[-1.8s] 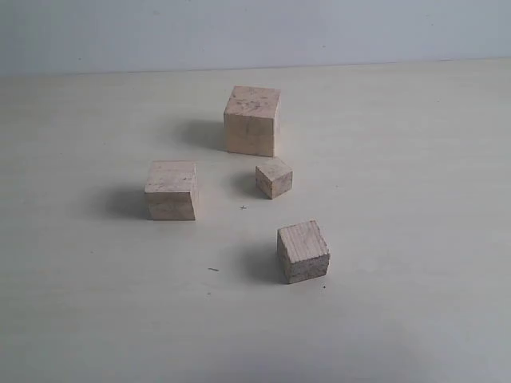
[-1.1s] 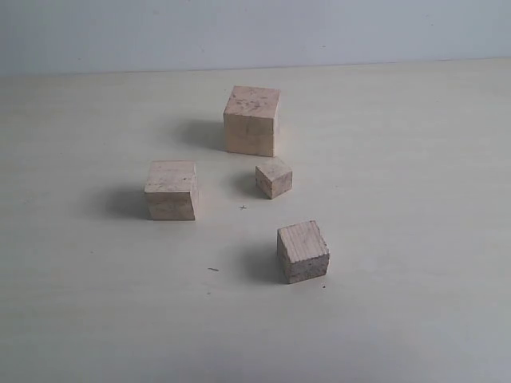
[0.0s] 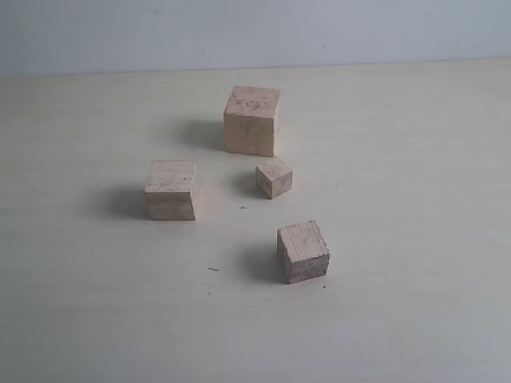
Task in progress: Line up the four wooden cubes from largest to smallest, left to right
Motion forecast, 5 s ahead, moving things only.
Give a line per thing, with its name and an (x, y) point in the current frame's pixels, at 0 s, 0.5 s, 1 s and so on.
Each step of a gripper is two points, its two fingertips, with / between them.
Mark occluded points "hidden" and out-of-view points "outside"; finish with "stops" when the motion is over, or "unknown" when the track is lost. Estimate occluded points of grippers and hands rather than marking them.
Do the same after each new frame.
largest wooden cube: (252, 120) (252, 120) (252, 120) (252, 120) (252, 120) (252, 120) (252, 120) (258, 118) (258, 120) (257, 121) (215, 113)
robot's right gripper: outside (428, 56)/(428, 56) (366, 5)/(370, 6) (301, 59)/(310, 48) (268, 88)/(299, 51) (246, 93)/(269, 49) (241, 119)/(258, 74) (260, 110)/(279, 71) (257, 125)/(276, 92) (254, 129)/(269, 100) (247, 74)/(262, 39)

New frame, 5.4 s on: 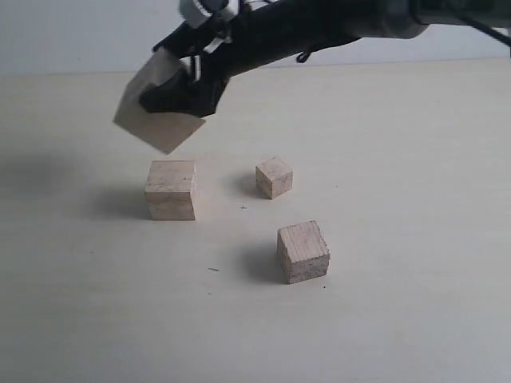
largest wooden cube: (160, 101) (160, 128) (160, 154) (159, 176) (158, 180) (156, 184) stops
second-largest wooden cube: (172, 190) (186, 190) (200, 190) (211, 190) stops
robot's right gripper: (142, 103)/(154, 57) (33, 136)/(55, 82) (99, 186)/(113, 136) (128, 193)/(139, 145) (130, 205)/(135, 155) (125, 200)/(133, 152) (116, 202)/(132, 143) (110, 135)/(142, 94) (257, 112)/(257, 112) (313, 100)/(313, 100) (303, 148)/(303, 148)

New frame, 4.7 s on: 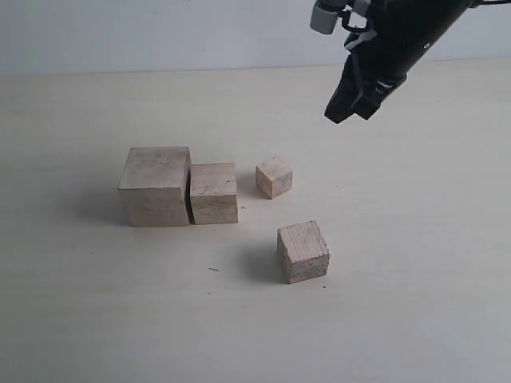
second-largest wooden cube: (213, 193) (213, 193) (213, 193) (213, 193) (213, 193) (213, 193) (213, 193) (213, 193) (213, 193) (208, 195) (200, 195)
third-largest wooden cube: (303, 251) (303, 251) (303, 251) (303, 251) (303, 251) (303, 251) (297, 237) (284, 215) (264, 196) (252, 195) (241, 196)
smallest wooden cube: (274, 177) (274, 177) (274, 177) (274, 177) (274, 177) (274, 177) (274, 177) (273, 176) (269, 168) hidden hidden
robot's right gripper: (328, 115)/(328, 115) (296, 147)/(296, 147) (302, 223)/(295, 201) (313, 255)/(306, 209) (310, 264)/(305, 218) (311, 275)/(305, 230) (310, 271)/(306, 234) (290, 235)/(291, 200) (268, 215)/(272, 184) (255, 214)/(258, 184) (245, 215)/(250, 186)

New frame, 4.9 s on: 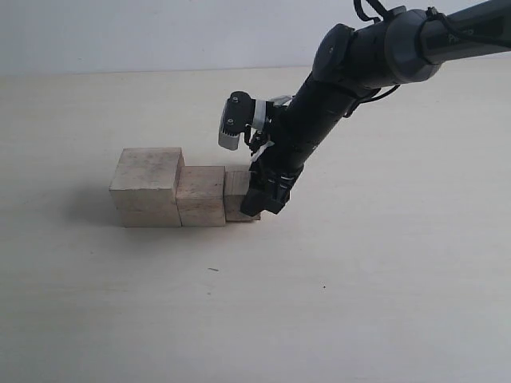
largest wooden cube: (148, 187) (141, 186) (131, 187) (122, 188) (116, 188) stops
second-largest wooden cube: (201, 195) (194, 195) (184, 199) (175, 199) (171, 195) stops
third-largest wooden cube: (243, 195) (235, 196) (227, 197) (219, 193) (215, 191) (214, 197) (210, 198) stops
robot's right gripper: (246, 214)/(251, 184) (238, 216)/(245, 188) (240, 211)/(245, 181) (217, 215)/(226, 183) (223, 212)/(230, 180) (222, 222)/(223, 189) (216, 223)/(219, 190) (216, 229)/(221, 176) (245, 158)/(259, 103) (280, 136)/(290, 101) (271, 152)/(278, 118)

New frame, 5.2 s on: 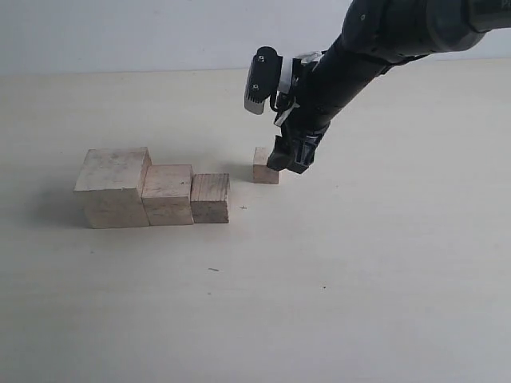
smallest wooden cube: (266, 165) (266, 165) (264, 168) (254, 182) (244, 197) (240, 199) stops
robot's right gripper: (272, 168)/(279, 129) (272, 182)/(276, 142) (272, 181)/(274, 155) (249, 208)/(247, 180) (251, 213)/(251, 185) (248, 212)/(248, 183) (248, 204)/(249, 164) (281, 191)/(284, 177) (266, 181)/(267, 181) (268, 192)/(268, 191) (264, 198)/(264, 198)

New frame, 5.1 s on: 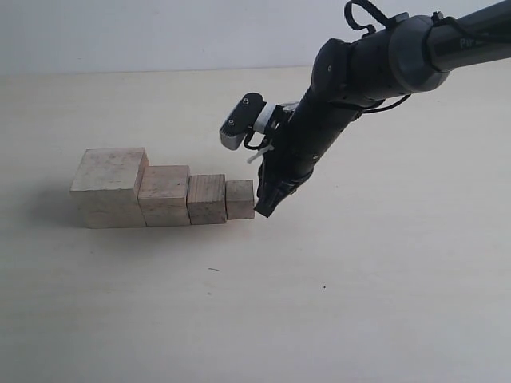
robot's right gripper: (263, 198)/(263, 197) (260, 199)/(260, 199) (259, 199)/(259, 199) (288, 174)/(289, 174) (303, 134)/(303, 134) (348, 74)/(349, 74) (381, 50)/(381, 50) outside outside outside outside

